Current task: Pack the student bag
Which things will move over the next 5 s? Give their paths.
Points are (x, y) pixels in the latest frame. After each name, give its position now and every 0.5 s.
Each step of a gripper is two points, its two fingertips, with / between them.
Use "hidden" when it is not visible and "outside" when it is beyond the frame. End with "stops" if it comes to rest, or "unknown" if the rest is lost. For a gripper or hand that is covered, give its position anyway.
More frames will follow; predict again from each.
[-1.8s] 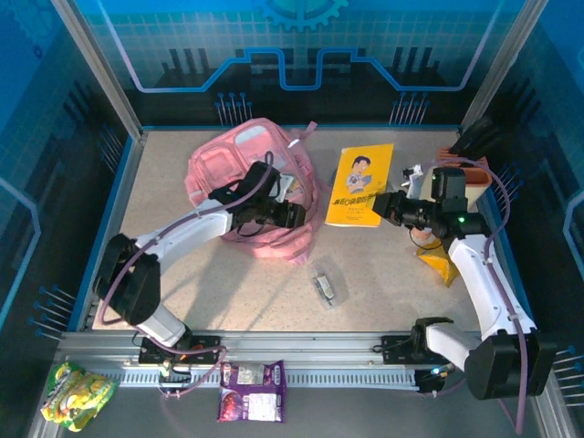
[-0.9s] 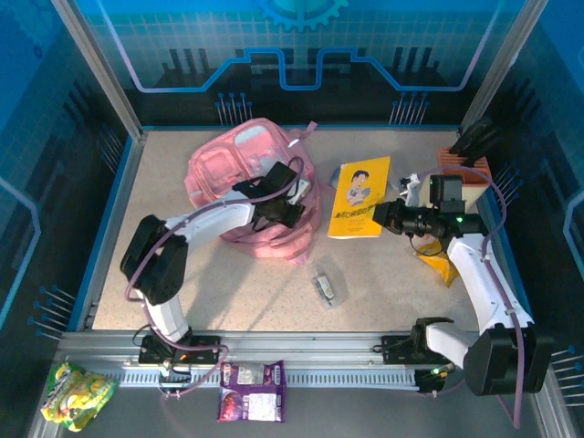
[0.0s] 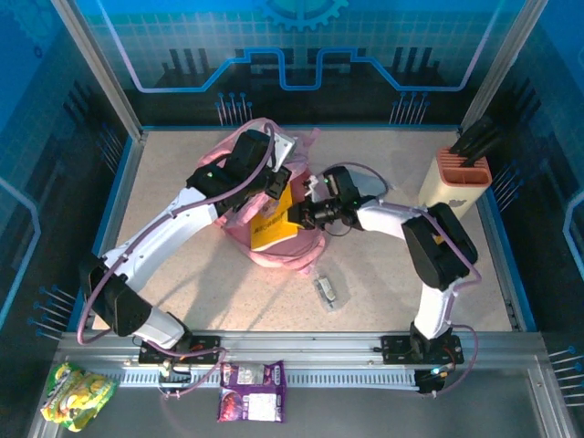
pink backpack: (262, 193) (260, 197) (260, 197) (260, 197) (260, 198) (258, 199) (258, 201) (258, 201) (250, 196) (240, 190) (234, 190)
yellow book: (276, 210) (276, 210) (262, 190) (261, 186) (261, 186) hidden hidden hidden hidden hidden hidden
robot's left gripper: (283, 171)/(284, 172) (278, 172)/(278, 172) (278, 172)/(278, 172) (277, 175)/(278, 175) (278, 175)/(278, 175) (282, 189)/(283, 189) (260, 224)/(283, 228) (206, 232)/(222, 219) (202, 232)/(211, 221) (205, 220)/(205, 220) (220, 237)/(220, 237)
robot's right gripper: (284, 221)/(285, 222) (288, 222)/(289, 223) (271, 200)/(274, 203) (283, 217)/(298, 219) (274, 224)/(280, 224) (294, 228)/(304, 227) (324, 247)/(340, 245) (303, 262)/(320, 259) (301, 261)/(318, 260) (290, 248)/(306, 247) (286, 197)/(306, 193)

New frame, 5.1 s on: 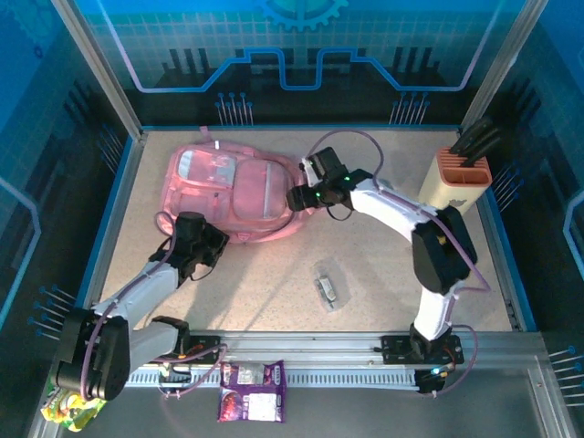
pink backpack: (234, 192) (244, 192) (249, 193) (250, 193) (250, 194) (250, 193) (260, 187) (266, 189) (265, 189) (263, 192) (262, 195)
robot's left gripper: (226, 239)/(227, 239) (243, 242)/(244, 242) (250, 239)/(250, 239) (250, 239)/(251, 239) (245, 239)/(246, 239) (228, 235)/(228, 235) (216, 208)/(217, 206) (227, 243)/(239, 225) (262, 258)/(267, 248) (244, 244)/(244, 244) (219, 234)/(219, 234)
robot's right gripper: (292, 202)/(313, 197) (279, 263)/(291, 255) (263, 256)/(275, 249) (271, 243)/(274, 241) (287, 247)/(288, 246) (317, 237)/(318, 237) (290, 252)/(291, 251) (285, 261)/(286, 261) (286, 263)/(287, 262) (297, 258)/(298, 258) (317, 244)/(317, 244)

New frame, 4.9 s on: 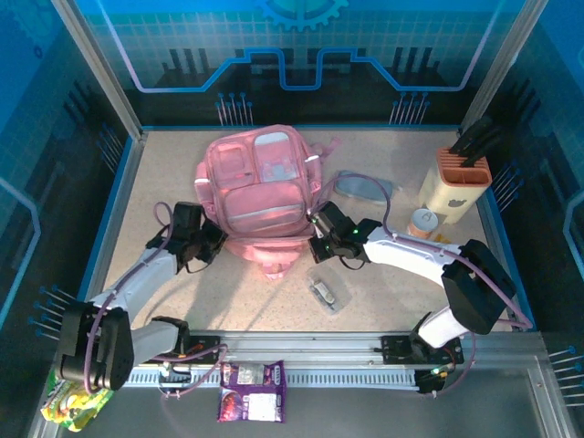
blue-grey pencil case: (364, 186) (367, 191) (376, 195) (376, 195) (376, 195) (376, 195) (377, 196) (379, 199) stops
robot's left gripper: (224, 238)/(224, 238) (200, 216)/(203, 213) (201, 221)/(216, 202) (236, 263)/(249, 243) (260, 269)/(268, 252) (262, 257)/(263, 256) (243, 247)/(243, 246) (218, 244)/(218, 244) (216, 241)/(216, 241) (219, 242)/(231, 228) (242, 241)/(258, 230)
robot's right gripper: (319, 245)/(319, 245) (280, 260)/(280, 260) (275, 262)/(275, 262) (275, 266)/(275, 265) (274, 267)/(275, 266) (276, 268)/(277, 267) (295, 249)/(296, 248) (301, 245)/(301, 245) (302, 236)/(302, 236) (297, 224)/(314, 222) (293, 214)/(307, 218)

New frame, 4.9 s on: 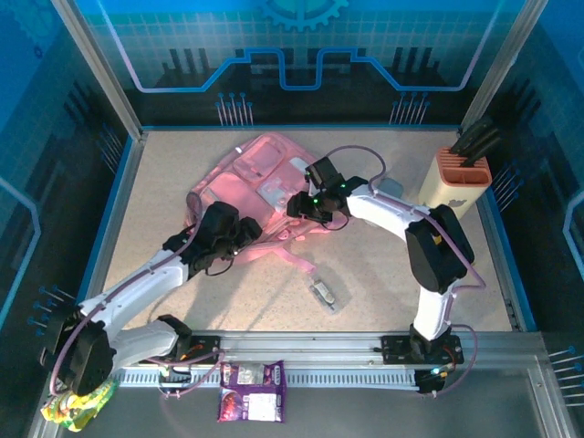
pink backpack: (261, 193) (261, 193) (260, 192) (268, 187) (273, 184) stops
robot's left gripper: (240, 242)/(256, 230) (250, 238)/(267, 227) (266, 243)/(276, 238) (257, 236)/(262, 234) (277, 215)/(289, 212) (289, 209)/(303, 207) (289, 200)/(302, 198) (288, 199)/(293, 198) (288, 199)/(294, 197) (277, 197)/(282, 196) (283, 208)/(297, 206)
robot's right gripper: (291, 214)/(306, 217) (292, 211)/(302, 215) (294, 205)/(295, 205) (296, 189)/(296, 190) (301, 182)/(302, 183) stops

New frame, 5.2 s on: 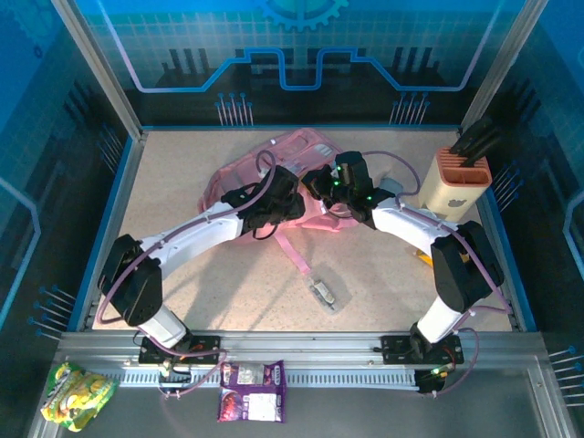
robot's left gripper: (285, 208)/(298, 206) (288, 200)/(295, 199) (287, 200)/(289, 199) (272, 211)/(279, 209) (274, 205)/(281, 204) (271, 207)/(271, 207) (244, 219)/(244, 219) (276, 222)/(277, 222) (279, 221)/(280, 221) (278, 223)/(279, 222) (246, 225)/(246, 225)
robot's right gripper: (302, 180)/(302, 181) (301, 180)/(302, 180) (301, 179)/(301, 180) (300, 182)/(300, 182) (301, 180)/(302, 181) (301, 181)/(301, 181) (304, 176)/(304, 176) (305, 157)/(315, 166) (283, 193)/(295, 202) (285, 203)/(286, 203) (294, 189)/(294, 190)

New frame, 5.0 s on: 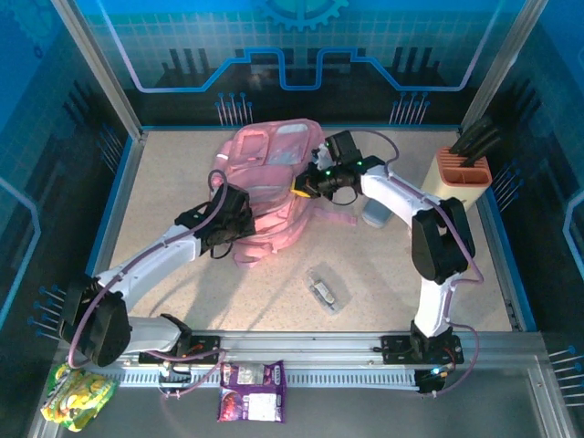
pink backpack: (265, 186) (253, 188) (253, 188) (252, 186) (254, 185) (255, 185) stops
robot's left gripper: (246, 225)/(246, 225) (284, 225)/(284, 225) (288, 224)/(288, 224) (277, 233)/(277, 233) (255, 235)/(255, 234) (261, 235)/(261, 235) (261, 234)/(261, 234) (239, 227)/(239, 227) (220, 219)/(220, 219) (235, 233)/(251, 230) (263, 231)/(284, 231)
robot's right gripper: (294, 190)/(295, 190) (298, 171)/(312, 178) (290, 200)/(300, 206) (298, 195)/(298, 196) (301, 179)/(305, 184) (278, 214)/(286, 220) (280, 214)/(281, 214) (283, 207)/(283, 207) (286, 211)/(289, 214) (347, 200)/(376, 209) (366, 208)/(395, 216)

